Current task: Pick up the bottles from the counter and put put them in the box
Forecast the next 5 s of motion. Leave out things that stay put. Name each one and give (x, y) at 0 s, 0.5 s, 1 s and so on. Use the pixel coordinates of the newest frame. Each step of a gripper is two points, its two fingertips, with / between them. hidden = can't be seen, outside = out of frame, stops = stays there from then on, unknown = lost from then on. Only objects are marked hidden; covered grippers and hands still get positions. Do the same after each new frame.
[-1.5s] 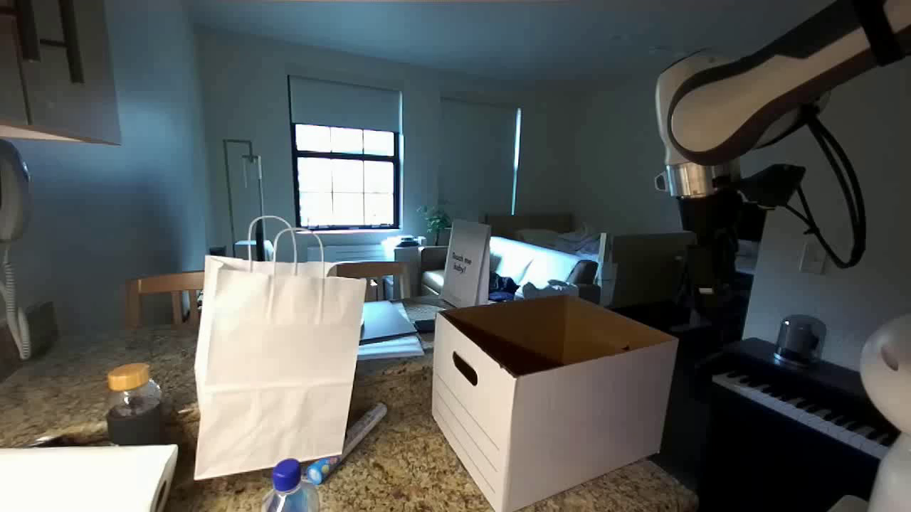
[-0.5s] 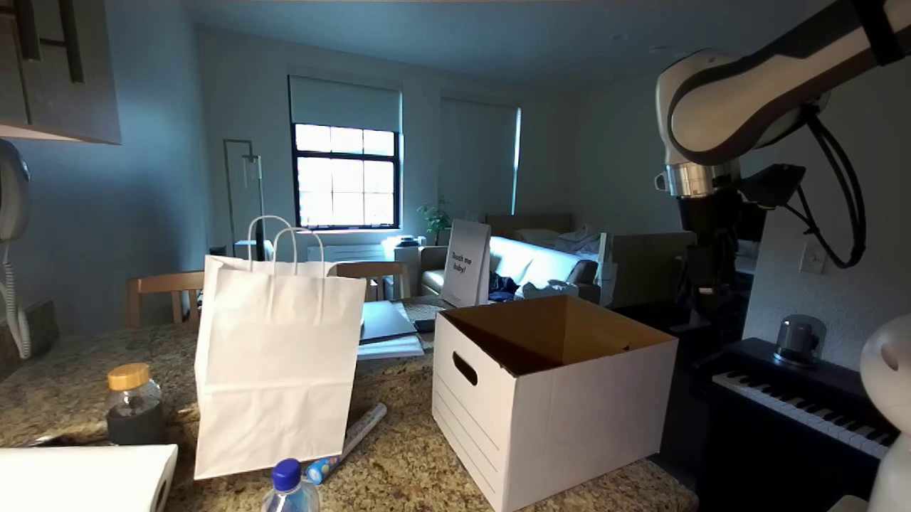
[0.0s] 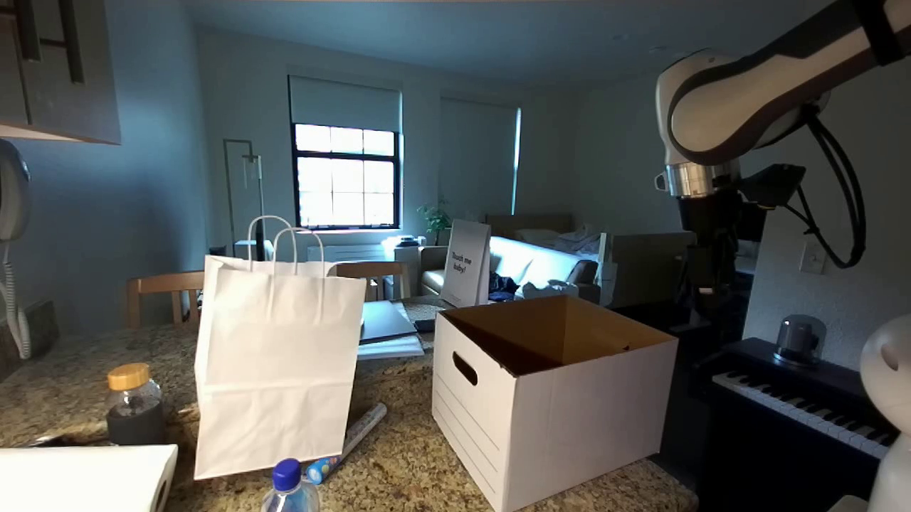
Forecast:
gripper: (730, 283)/(714, 306) (730, 283)/(713, 306) (711, 271)/(699, 294) (652, 260)/(641, 279) (587, 291)/(583, 333) (551, 283)/(545, 327) (472, 316)/(445, 357) (375, 432)/(327, 490) (315, 441)/(262, 491) (310, 461)/outside (288, 478)/(257, 507)

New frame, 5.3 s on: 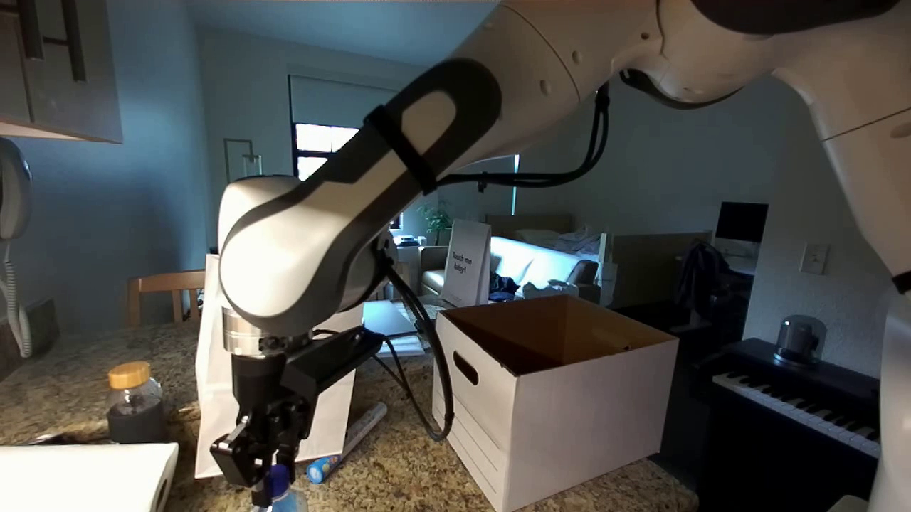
Fiji water bottle with blue cap: (283, 498) (299, 455) (339, 367) (441, 247) (549, 205) (595, 229) (587, 269) (582, 299) (569, 319) (554, 336) (552, 341)
gripper: (285, 481)/(264, 501) (290, 447)/(268, 466) (336, 313)/(312, 325) (455, 182)/(433, 185) (578, 149)/(560, 148) (618, 206)/(603, 206) (598, 258)/(584, 258) (592, 265)/(578, 265) (577, 293)/(564, 293) (561, 321)/(548, 321) (563, 316)/(546, 316)

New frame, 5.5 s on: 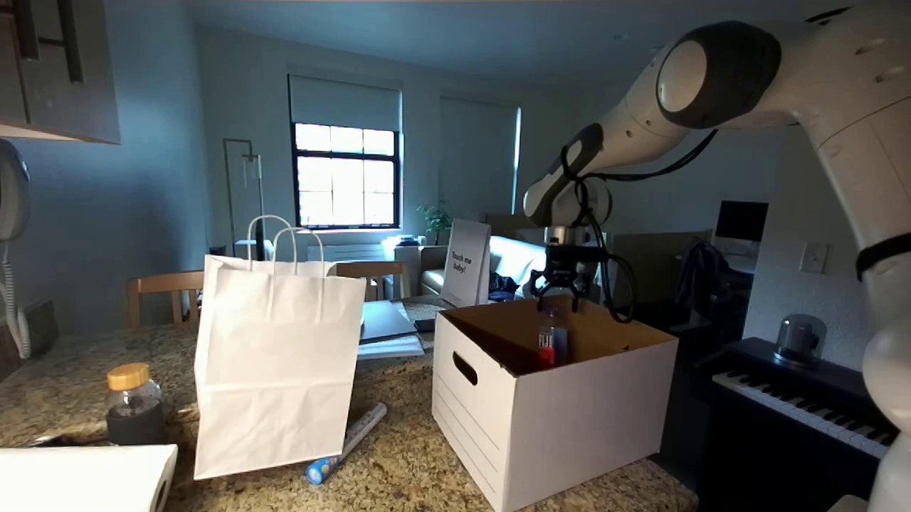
gripper: (573, 312)/(542, 311) (595, 282)/(559, 284) (594, 236)/(559, 246) (551, 275)/(524, 299) (517, 335)/(497, 378) (503, 336)/(482, 382) (419, 401)/(402, 463) (337, 449)/outside (310, 495)/outside outside outside

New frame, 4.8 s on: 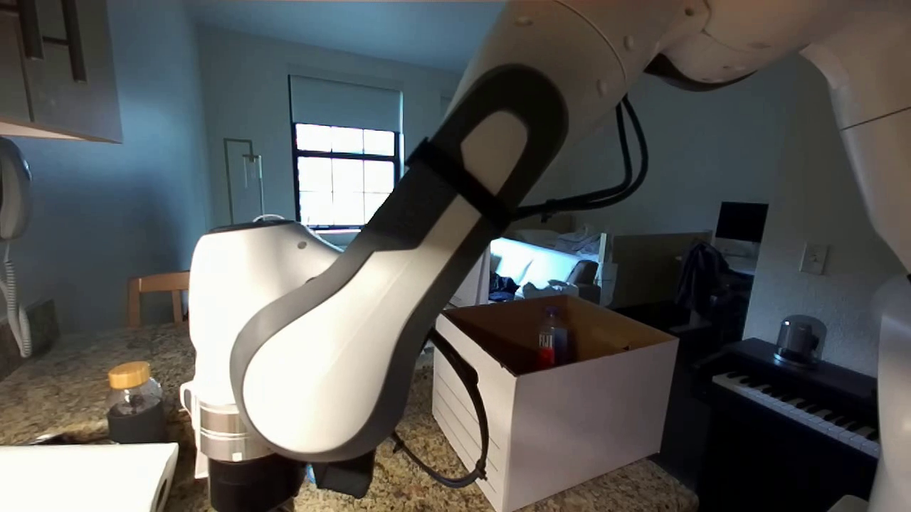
gripper: outside outside outside outside outside (307, 511)/outside outside outside outside outside outside

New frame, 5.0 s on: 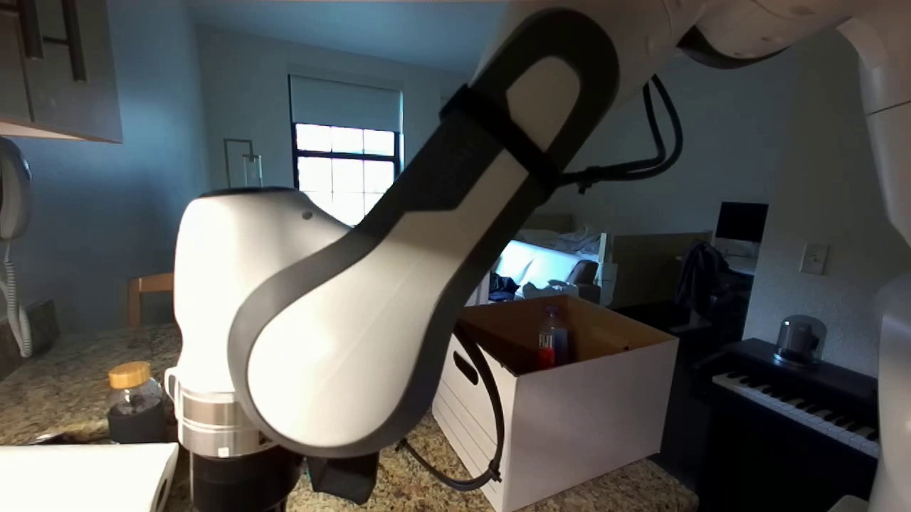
Fiji water bottle with blue cap: hidden (266, 469) (356, 370) (452, 263) (535, 176) (534, 215) (533, 254) (532, 283) (528, 300) (526, 330) (521, 344)
gripper: outside (258, 424)/(236, 448) (364, 212)/(344, 217) (495, 112)/(479, 108) (555, 141)/(541, 138) (534, 214)/(522, 214) (541, 246)/(529, 247) (540, 248)/(527, 249) (531, 266)/(519, 268) (530, 296)/(519, 298) (524, 319)/(512, 321)

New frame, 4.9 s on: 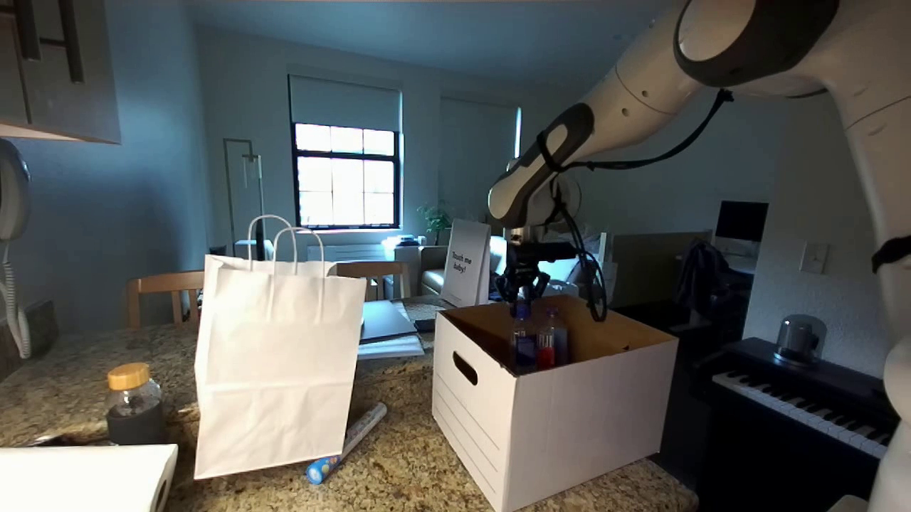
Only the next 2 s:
gripper: (526, 315)/(515, 316) (523, 320)/(508, 322) (532, 318)/(503, 321) (542, 296)/(509, 300) (573, 262)/(541, 267)

